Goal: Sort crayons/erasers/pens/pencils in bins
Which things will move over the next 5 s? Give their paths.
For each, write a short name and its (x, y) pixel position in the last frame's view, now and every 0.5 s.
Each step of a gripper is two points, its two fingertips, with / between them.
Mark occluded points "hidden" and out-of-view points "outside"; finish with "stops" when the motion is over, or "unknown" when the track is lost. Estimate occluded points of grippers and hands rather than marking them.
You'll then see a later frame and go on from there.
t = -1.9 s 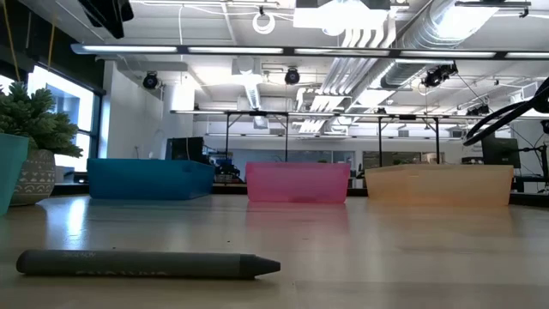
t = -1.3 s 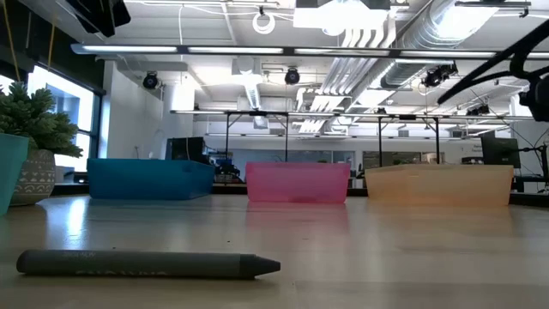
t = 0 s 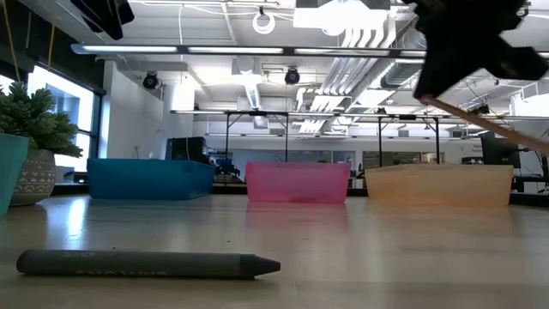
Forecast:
orange-brown pencil: (489, 125) (407, 114) (405, 109) (411, 117) (424, 141) (432, 151) hidden hidden hidden hidden hidden
robot's left gripper: (119, 38)/(109, 23) (144, 51)/(137, 37) (170, 59)/(171, 48) (173, 60)/(175, 50) (173, 60)/(177, 49) (173, 60)/(177, 49) (173, 60)/(177, 49) (172, 60)/(177, 49) (172, 60)/(177, 49) (182, 49)/(185, 33) outside
robot's right gripper: (423, 103)/(423, 103) (373, 79)/(373, 80) (362, 75)/(362, 75) (380, 92)/(380, 92) (389, 131)/(389, 131) (385, 149)/(385, 149) (388, 166)/(388, 166) (383, 174)/(385, 174) (388, 164)/(393, 164) (365, 102)/(372, 105) (356, 77)/(362, 82)

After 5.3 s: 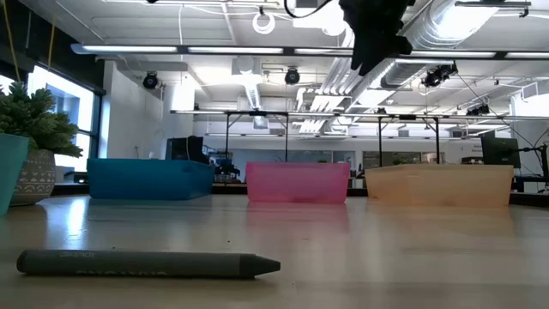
dark gray crayon: (148, 264) (148, 264) (148, 264) (148, 264) (148, 264) (151, 263) (166, 261) (171, 254) (167, 253) (138, 249) (81, 231)
robot's left gripper: outside (174, 32)/(164, 6) (171, 61)/(156, 29) (173, 138)/(156, 118) (153, 185)/(121, 174) (144, 274)/(106, 303) (142, 279)/(122, 300) (135, 291)/(132, 293) (113, 300)/(112, 300) (107, 254)/(106, 254) (27, 256)/(27, 256)
robot's right gripper: (355, 71)/(361, 76) (359, 64)/(367, 70) (359, 62)/(367, 67) (359, 63)/(367, 67) (359, 63)/(367, 67) (360, 65)/(368, 69) (362, 66)/(371, 70) (363, 66)/(371, 70) (371, 69)/(379, 72) (379, 67)/(386, 71) (381, 64)/(388, 68)

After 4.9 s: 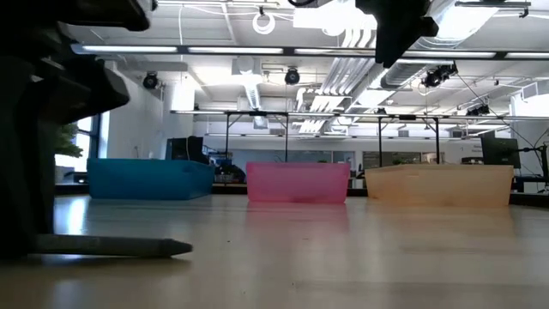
dark gray crayon: (86, 245) (60, 179) (10, 39) hidden hidden hidden hidden hidden hidden hidden hidden
robot's left gripper: (51, 254)/(51, 254) (18, 200)/(18, 200) outside outside outside outside outside outside outside outside outside
robot's right gripper: (381, 64)/(387, 68) (381, 63)/(388, 68) (381, 63)/(388, 68) (381, 63)/(388, 68) (378, 62)/(385, 67) (378, 63)/(384, 67) (378, 64)/(383, 67) (382, 64)/(382, 66) (407, 30)/(408, 33) (426, 31)/(427, 36) (412, 48)/(414, 55)

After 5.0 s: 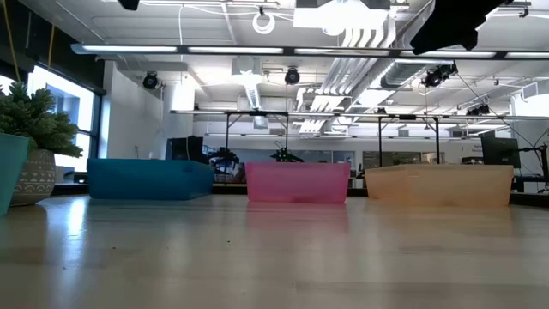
robot's left gripper: outside outside (134, 41)/(134, 41) (140, 68)/(140, 68) (146, 73)/(146, 73) stops
robot's right gripper: (412, 48)/(414, 55) (399, 31)/(403, 39) (400, 32)/(403, 38) (409, 36)/(409, 36) (421, 53)/(421, 53) (419, 90)/(419, 90) (421, 116)/(421, 116) (425, 108)/(425, 108) stops

